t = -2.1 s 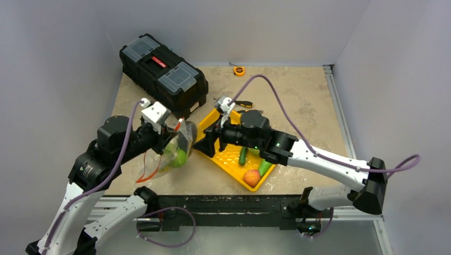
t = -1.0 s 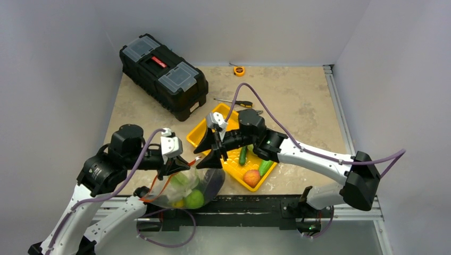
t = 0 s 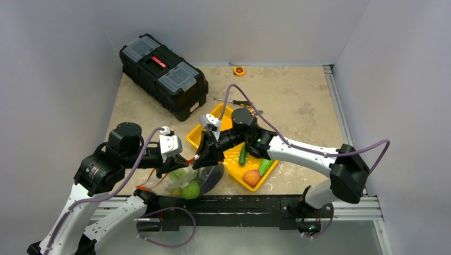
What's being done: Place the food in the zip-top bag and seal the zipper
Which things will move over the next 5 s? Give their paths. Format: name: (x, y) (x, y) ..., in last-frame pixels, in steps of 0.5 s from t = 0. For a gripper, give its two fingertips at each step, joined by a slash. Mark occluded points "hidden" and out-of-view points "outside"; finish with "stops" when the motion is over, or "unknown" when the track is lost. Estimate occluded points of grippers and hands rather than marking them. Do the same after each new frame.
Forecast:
robot's left gripper: (189, 163)/(189, 164) (189, 151)/(192, 161) (191, 139)/(196, 149) (192, 144)/(194, 149) (193, 145)/(194, 147) (190, 146)/(191, 148) (189, 149)/(190, 150) (187, 148)/(190, 154) (182, 153)/(185, 159) (183, 156)/(184, 157) (184, 157)/(184, 158)
robot's right gripper: (192, 168)/(191, 164) (188, 161)/(187, 160) (186, 157)/(186, 156) (187, 156)/(187, 155) (189, 153)/(189, 153) (191, 148)/(191, 147) (190, 159)/(189, 151) (187, 158)/(187, 157) (187, 156)/(187, 156) (188, 156)/(188, 155) (188, 157)/(187, 146)

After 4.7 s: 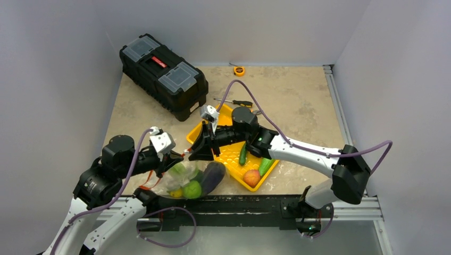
robot's right gripper: (189, 158)/(188, 152) (188, 156)/(187, 149) (188, 156)/(187, 152) (188, 156)/(188, 154) (186, 158)/(185, 156) (186, 163)/(186, 161) (184, 166)/(183, 163) (187, 169)/(184, 162) (192, 166)/(189, 159) (190, 157)/(189, 155) (190, 159)/(189, 158)

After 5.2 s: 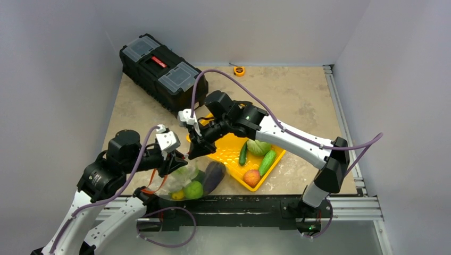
robot's left gripper: (186, 157)/(188, 162) (186, 152)/(190, 159) (185, 144)/(190, 153) (190, 149)/(193, 155) (191, 151)/(192, 154) (191, 151)/(191, 153) (187, 148)/(187, 149) (181, 154)/(182, 155) stops
robot's right gripper: (189, 158)/(189, 157) (189, 156)/(189, 155) (189, 156)/(189, 155) (189, 157)/(189, 156) (191, 158)/(190, 157) (190, 155)/(190, 154) (190, 146)/(190, 145) (197, 137)/(198, 134) (190, 159)/(186, 148) (189, 158)/(187, 154) (186, 152)/(186, 150)

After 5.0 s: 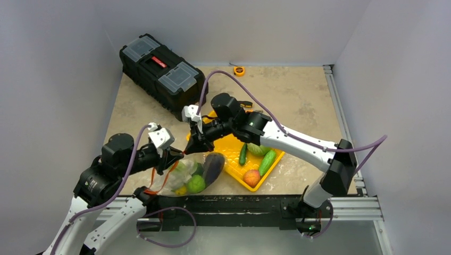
clear zip-top bag of food with red zipper: (187, 173) (192, 164) (202, 153) (199, 151) (187, 158) (174, 162) (158, 155) (147, 152) stops
robot's left gripper: (183, 153)/(184, 155) (182, 149)/(183, 150) (174, 157)/(175, 159) (166, 162)/(168, 164) (130, 155)/(145, 163) (121, 159)/(137, 166) (114, 162)/(131, 168) (111, 165)/(129, 172) (112, 165)/(129, 172) (107, 163)/(124, 171) (99, 159)/(118, 167)
robot's right gripper: (186, 151)/(186, 150) (204, 127)/(205, 126) (222, 114)/(223, 113) (221, 114)/(222, 113) (193, 130)/(194, 129) (156, 139)/(156, 138) (139, 126)/(140, 125) (141, 119)/(142, 118) (141, 113)/(157, 103) (210, 104)/(235, 92) (295, 90)/(323, 88)

